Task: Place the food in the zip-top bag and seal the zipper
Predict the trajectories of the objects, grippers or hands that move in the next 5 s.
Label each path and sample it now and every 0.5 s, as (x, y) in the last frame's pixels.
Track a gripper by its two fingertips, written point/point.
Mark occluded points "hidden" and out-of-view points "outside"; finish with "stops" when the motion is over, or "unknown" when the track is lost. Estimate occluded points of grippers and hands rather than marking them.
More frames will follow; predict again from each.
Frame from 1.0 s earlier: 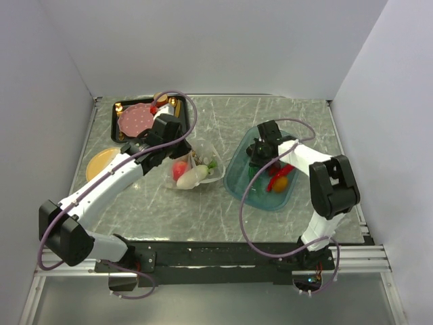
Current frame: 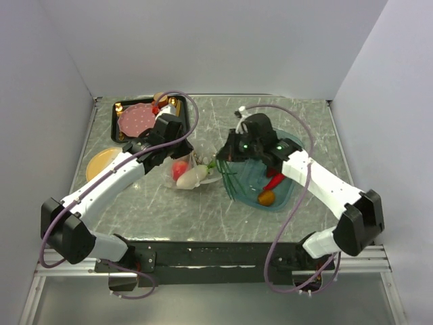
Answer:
clear zip-top bag: (194, 166) (193, 167) (192, 168) (191, 169) (190, 170) (189, 171) (187, 172) (188, 174) (189, 171) (185, 166) (186, 166)
green onion: (229, 173) (224, 172) (219, 172) (214, 172) (210, 172) (207, 172) (205, 172) (207, 173) (211, 172) (206, 176) (206, 174)
round red fruit: (180, 171) (180, 172) (179, 173) (179, 174) (179, 175) (179, 177) (179, 180) (182, 185) (183, 178) (177, 170) (177, 171)
tan longan cluster: (198, 159) (193, 160) (189, 161) (185, 162) (181, 164) (177, 166) (172, 169) (172, 173) (180, 168) hidden hidden
robot's left gripper: (192, 148)/(192, 148) (196, 148)/(196, 148) (200, 150)/(200, 150) (202, 150)/(202, 150) (194, 149)/(194, 149) (195, 150)/(195, 150) (202, 149)/(202, 149) (199, 150)/(199, 150) (192, 145)/(192, 145) (200, 146)/(200, 146) (193, 148)/(193, 148)
robot's right gripper: (218, 156)/(218, 156) (198, 163)/(198, 163) (194, 156)/(194, 156) (188, 155)/(193, 157) (197, 152)/(208, 154) (198, 162)/(204, 163) (193, 160)/(193, 160) (188, 167)/(192, 168) (197, 159)/(204, 159) (191, 169)/(195, 169) (194, 167)/(207, 168)

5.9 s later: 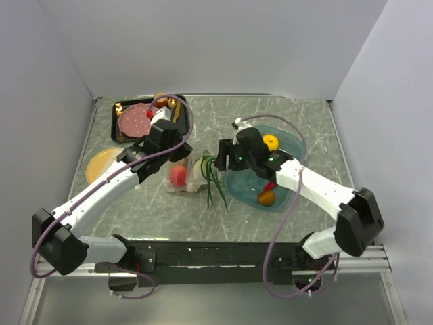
green onion: (212, 176) (214, 176) (215, 177) (210, 181) (210, 181) (206, 176) (202, 171) (211, 175) (219, 179) stops
red chili pepper: (275, 181) (275, 181) (275, 180) (277, 178) (277, 176) (276, 173) (275, 169) stops
dark red fruit: hidden (269, 172) (269, 172) (271, 169) (271, 167) (269, 165) (267, 163) hidden hidden hidden hidden
round red fruit: (179, 175) (179, 175) (179, 175) (170, 172) (170, 173) (171, 173) (172, 173) (175, 173) stops
white radish: (197, 175) (197, 175) (198, 175) (188, 173) (187, 173) (189, 173) (190, 173) (193, 173) stops
brown oval fruit: (267, 198) (267, 198) (267, 198) (267, 198) (267, 196) (270, 193) (272, 190) stops
yellow citrus fruit: (269, 144) (269, 144) (269, 144) hidden hidden hidden hidden hidden hidden hidden (253, 138)
robot's right gripper: (216, 163)/(231, 161) (235, 161)/(253, 157) (232, 163)/(248, 155) (222, 164)/(235, 153) (224, 165)/(229, 159) (226, 164)/(226, 164) (222, 160)/(222, 160) (208, 167)/(217, 160) (228, 167)/(243, 158) (232, 175)/(246, 165) (228, 172)/(240, 163)

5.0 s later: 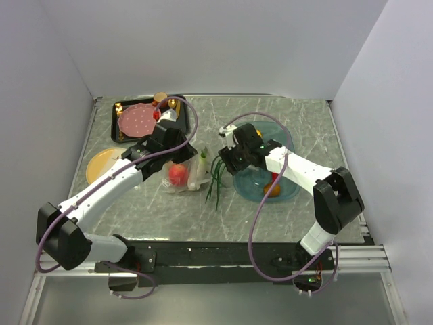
clear zip-top bag: (189, 170) (189, 170) (189, 170) (189, 170) (189, 170) (189, 170) (189, 170) (189, 170) (193, 170) (212, 170) (200, 172)
green onion: (219, 176) (220, 173) (222, 174) (223, 175) (223, 175) (224, 170) (223, 161) (219, 156) (216, 155) (207, 157) (204, 165)
round red fruit: (178, 175) (178, 175) (178, 175) (178, 175) (178, 175) (178, 175) (178, 175) (178, 175) (182, 175) (199, 176) (188, 178)
white radish: (196, 173) (196, 173) (196, 173) (196, 173) (196, 173) (196, 173) (196, 173) (197, 174) (200, 174) (217, 173) (207, 178)
robot's left gripper: (196, 151)/(196, 151) (196, 152)/(196, 152) (197, 152)/(197, 152) (196, 152)/(196, 152) (196, 152)/(196, 152) (196, 152)/(196, 152) (196, 152)/(196, 152) (196, 151)/(196, 151) (196, 151)/(196, 151) (195, 140)/(195, 140) (187, 159)/(187, 159)
robot's right gripper: (228, 170)/(239, 161) (229, 162)/(232, 160) (220, 158)/(233, 156) (211, 166)/(226, 168) (214, 168)/(229, 172) (221, 168)/(221, 168) (222, 149)/(222, 149) (219, 142)/(219, 143) (217, 142)/(217, 142) (205, 144)/(205, 144) (198, 155)/(198, 155)

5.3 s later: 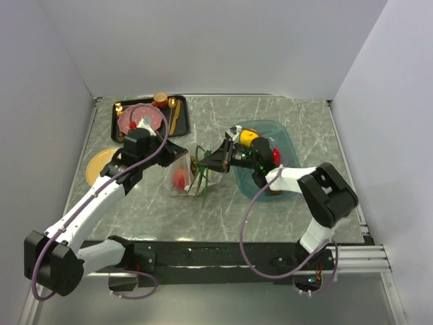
clear zip-top bag: (192, 173) (200, 173) (197, 174) (195, 176) (200, 179) (205, 185) (210, 184) (215, 187) (207, 182) (197, 175) (191, 171)
green onion: (202, 170) (203, 173) (204, 172) (206, 170) (209, 169) (212, 172) (216, 172) (217, 174) (212, 169) (205, 164) (203, 162)
round red fruit: (181, 179) (187, 179) (186, 182) (186, 186) (194, 192) (200, 197) (206, 196) (210, 199) (196, 189) (182, 181) (174, 174)
white radish: (200, 182) (206, 180) (206, 181) (206, 182) (212, 184) (217, 188) (223, 185) (227, 188) (215, 185) (203, 184) (193, 181)
tan longan cluster: (191, 166) (196, 165) (187, 172) (180, 178) (185, 181) (190, 187) (195, 186) (204, 189) (198, 179) (186, 171) (182, 165)
robot's left gripper: (186, 150)/(186, 150) (190, 152)/(190, 152) (199, 164)/(199, 164) (201, 162)/(201, 162) (204, 164)/(204, 164) (206, 162)/(206, 162) (210, 159)/(210, 159) (206, 155)/(206, 155) (199, 151)/(199, 151) stops
robot's right gripper: (198, 163)/(198, 164) (198, 167)/(198, 167) (197, 154)/(197, 155) (197, 157)/(198, 158) (198, 152)/(198, 152) (201, 156)/(202, 156) (203, 155)/(203, 155) (203, 172)/(204, 173) (203, 164)/(214, 165) (209, 162)/(209, 162) (202, 169)/(207, 170)

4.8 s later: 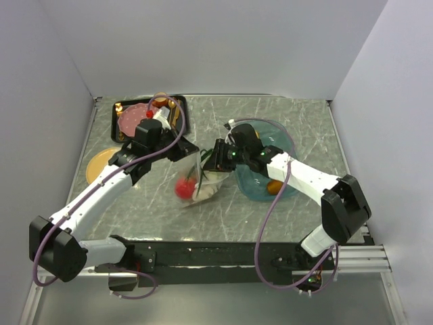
clear zip-top bag: (200, 177) (196, 170) (204, 169) (199, 172) (194, 180) (194, 176) (194, 174) stops
green onion: (205, 166) (205, 160) (210, 154) (208, 156) (201, 164) (201, 162) (203, 160) stops
dark red fruit: hidden hidden hidden hidden hidden hidden (267, 160) (267, 160) (266, 159) (259, 159) (222, 152)
round red fruit: (185, 188) (181, 175) (193, 178) (193, 185) (188, 195) (186, 193) (186, 191) stops
white radish: (206, 188) (199, 178) (211, 173) (211, 175) (206, 187) (205, 186) stops
tan longan cluster: (187, 175) (186, 167) (192, 169) (185, 175) (178, 181) (177, 179) (177, 177) stops
robot's left gripper: (198, 148)/(198, 148) (199, 148)/(199, 148) (200, 150)/(200, 150) (207, 159)/(207, 159) (201, 154)/(201, 154) (196, 152)/(196, 152) (201, 149)/(201, 149) (204, 151)/(204, 151) stops
robot's right gripper: (204, 168)/(208, 169) (200, 169)/(204, 171) (208, 160)/(208, 160) (205, 151)/(205, 151) (199, 170)/(205, 171) (215, 162)/(218, 163) (257, 144)/(264, 148) (259, 158)/(272, 163) (260, 153)/(269, 156) (258, 156)/(266, 160) (217, 152)/(224, 155)

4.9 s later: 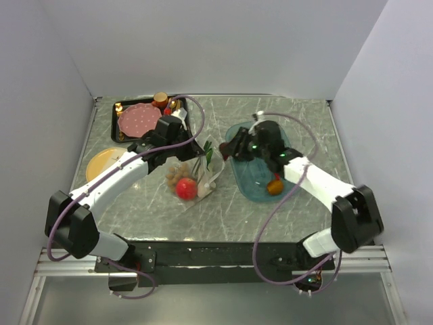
red chili pepper: (275, 165) (275, 165) (275, 165) (275, 165) (275, 165) (275, 165) (274, 164) (272, 161) (267, 162) (225, 167) (206, 169)
dark red fruit: (225, 150) (200, 163) (189, 172) stops
round red fruit: (186, 189) (178, 187) stops
white radish: (206, 183) (198, 183) stops
robot's right gripper: (221, 150)/(228, 153) (189, 169)/(194, 172) (193, 167)/(203, 171) (207, 166)/(220, 167) (253, 155)/(267, 159) (263, 157)/(277, 160) (266, 161)/(279, 164) (267, 161)/(275, 163) (265, 161)/(267, 162) (219, 165)/(221, 165) (199, 165)/(200, 166)

